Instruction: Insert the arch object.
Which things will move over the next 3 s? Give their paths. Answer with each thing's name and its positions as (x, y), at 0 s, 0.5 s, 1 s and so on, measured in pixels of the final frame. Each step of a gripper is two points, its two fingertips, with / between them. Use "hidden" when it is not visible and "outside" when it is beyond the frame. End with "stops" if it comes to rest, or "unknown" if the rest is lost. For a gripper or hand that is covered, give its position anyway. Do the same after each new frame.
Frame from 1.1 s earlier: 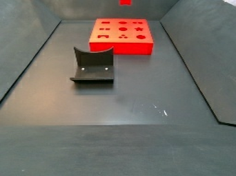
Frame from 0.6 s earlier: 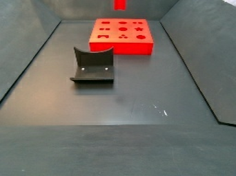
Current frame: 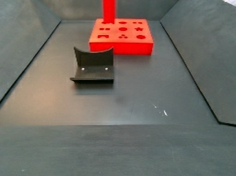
red arch peg: (109, 11) (100, 14) (100, 16) (101, 17) (102, 18) (103, 19) (103, 25)
robot gripper: outside outside outside outside outside (95, 5)/(110, 5) (96, 15)/(110, 15)

